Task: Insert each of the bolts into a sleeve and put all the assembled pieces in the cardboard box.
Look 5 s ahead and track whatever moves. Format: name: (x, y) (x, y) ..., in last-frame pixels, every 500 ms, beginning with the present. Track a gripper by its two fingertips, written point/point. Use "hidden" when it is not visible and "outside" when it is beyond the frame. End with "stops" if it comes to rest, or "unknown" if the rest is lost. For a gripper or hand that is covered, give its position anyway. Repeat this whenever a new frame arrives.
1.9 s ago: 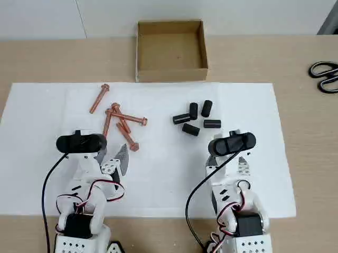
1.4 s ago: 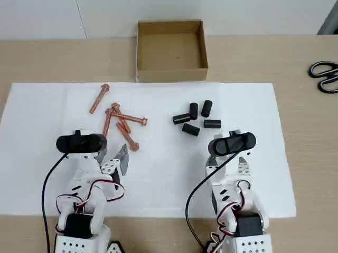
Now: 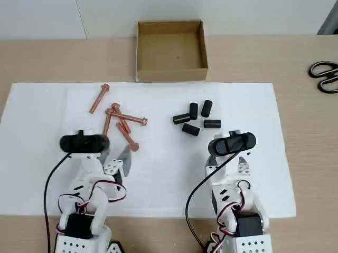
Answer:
left gripper: (109, 142)/(129, 144) (111, 142)/(132, 144) (102, 142)/(123, 143) (92, 139)/(115, 138) (93, 132)/(116, 131) (96, 131)/(118, 132) (67, 126)/(88, 122) (52, 127)/(72, 120) (60, 130)/(80, 124) stops
right gripper: (214, 149)/(237, 149) (214, 149)/(237, 149) (214, 151)/(236, 151) (218, 153)/(241, 152) (228, 145)/(255, 143) (232, 126)/(260, 123) (220, 119)/(242, 113) (208, 124)/(225, 113) (189, 133)/(201, 118) (185, 135)/(195, 120) (187, 135)/(194, 123)

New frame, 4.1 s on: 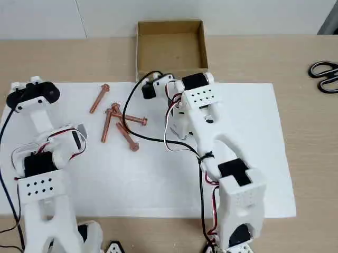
left gripper: (62, 130)/(83, 124) (62, 130)/(83, 124) (62, 130)/(83, 124) (62, 130)/(83, 124) (67, 125)/(88, 121) (72, 120)/(94, 118) (79, 111)/(99, 111) (87, 100)/(105, 101) (92, 93)/(108, 95) (95, 94)/(107, 97) (97, 95)/(107, 98)
right gripper: (184, 135)/(196, 119) (186, 135)/(195, 121) (187, 134)/(194, 123) (188, 134)/(193, 125) (188, 125)/(193, 117) (188, 116)/(193, 108) (191, 112)/(197, 105) (197, 112)/(203, 104) (201, 111)/(206, 104) stops

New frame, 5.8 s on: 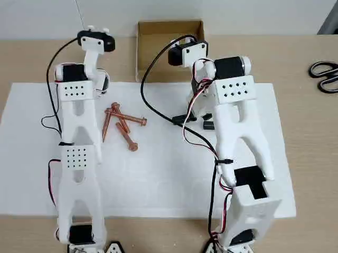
copper bolt: hidden hidden (95, 155) (96, 161) (97, 167) (94, 160) (89, 150) (84, 134) (100, 104) (136, 97) (158, 107)
left gripper: (93, 87)/(100, 89) (89, 104)/(96, 106) (93, 148)/(100, 150) (95, 153)/(102, 155) (97, 158)/(104, 160) (94, 151)/(101, 153) (88, 140)/(95, 142) (82, 123)/(90, 124) (97, 98)/(106, 99) (133, 91)/(141, 93) (155, 101)/(164, 103)
right gripper: (201, 111)/(206, 104) (201, 111)/(207, 104) (201, 111)/(207, 104) (201, 111)/(207, 104) (201, 111)/(207, 104) (206, 107)/(213, 100) (215, 101)/(224, 95) (227, 101)/(241, 97) (220, 132)/(232, 129) (190, 138)/(201, 135) (175, 144)/(185, 140)

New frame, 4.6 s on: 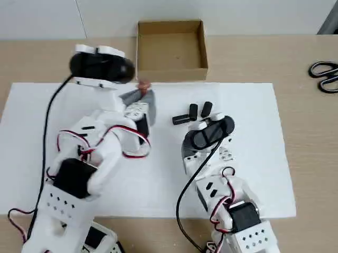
copper bolt: (143, 96) (162, 110) (164, 107) (168, 111) (170, 114) (170, 116) (171, 119) (171, 126) (172, 134) (174, 141) (175, 147)
left gripper: (139, 90)/(148, 91) (159, 104)/(167, 105) (161, 101)/(170, 102) (164, 105)/(173, 106) (167, 108)/(175, 110) (167, 111)/(176, 112) (168, 113)/(176, 115) (168, 121)/(176, 123) (168, 130)/(177, 132) (166, 133)/(176, 137) (143, 134)/(156, 140)
right gripper: (186, 140)/(196, 137) (173, 144)/(182, 140) (172, 145)/(181, 141) (171, 149)/(180, 145) (170, 151)/(179, 147) (170, 151)/(179, 147) (171, 151)/(180, 147) (171, 151)/(180, 147) (171, 151)/(180, 147) (171, 151)/(180, 147) (181, 142)/(190, 139)

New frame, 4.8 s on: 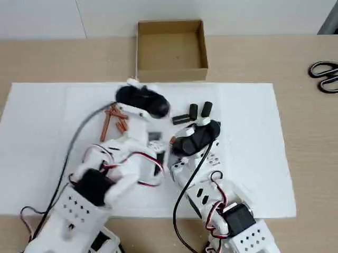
copper bolt: (175, 147) hidden hidden (204, 33) hidden hidden hidden (187, 58) (187, 58) hidden (187, 58)
black sleeve: hidden hidden hidden (202, 37) (190, 40) hidden hidden (188, 61) (188, 61) hidden (188, 61)
left gripper: (161, 133)/(173, 140) (115, 136)/(131, 139) (78, 138)/(99, 139) (81, 141)/(101, 142) (84, 147)/(103, 149) stops
right gripper: (172, 151)/(181, 147) (195, 130)/(204, 127) (210, 98)/(220, 95) (197, 37)/(207, 35) (185, 40)/(195, 38) (183, 44)/(197, 41) (183, 44)/(206, 41) (193, 38)/(220, 36) (201, 76)/(226, 73) (188, 111)/(211, 103) (200, 124)/(220, 112)

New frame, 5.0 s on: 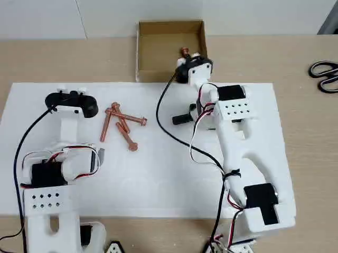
right gripper: (200, 124)/(220, 112) (203, 129)/(219, 115) (205, 133)/(219, 117) (208, 127)/(220, 112) (209, 126)/(217, 110) (208, 132)/(212, 116) (207, 130)/(211, 115) (206, 129)/(210, 114) (205, 131)/(209, 117) (205, 131)/(209, 120) (205, 131)/(207, 122)

